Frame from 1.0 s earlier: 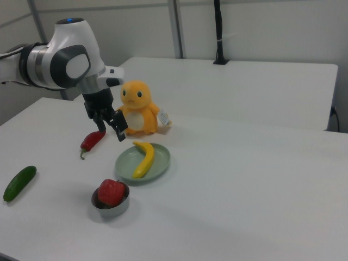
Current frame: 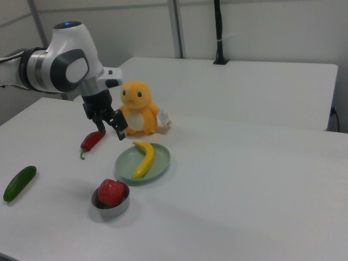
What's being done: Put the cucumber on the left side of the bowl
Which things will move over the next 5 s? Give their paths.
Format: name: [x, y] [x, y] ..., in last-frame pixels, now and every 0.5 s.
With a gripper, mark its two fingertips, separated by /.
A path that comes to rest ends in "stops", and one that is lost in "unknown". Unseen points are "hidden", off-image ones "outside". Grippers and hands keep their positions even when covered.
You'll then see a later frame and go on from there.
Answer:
green cucumber: [20, 183] [20, 183] [20, 183] [20, 183] [30, 177] [40, 171] [55, 167] [71, 172] [77, 183] [79, 188] [81, 191]
robot gripper: [103, 130]/[122, 139] [61, 132]/[82, 138] [29, 144]/[49, 150] [8, 167]/[28, 173] [20, 167]/[37, 173] [31, 166]/[45, 172] [49, 164]/[60, 170] [65, 170]/[76, 176] [70, 179]/[82, 185] [71, 179]/[87, 185] [74, 172]/[93, 179]

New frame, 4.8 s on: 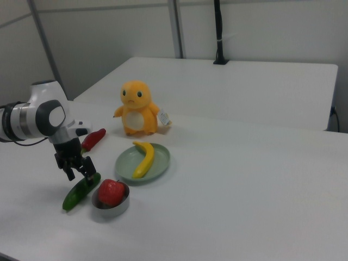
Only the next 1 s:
robot gripper: [72, 179]/[90, 185] [79, 159]/[98, 165] [87, 138]/[106, 145]

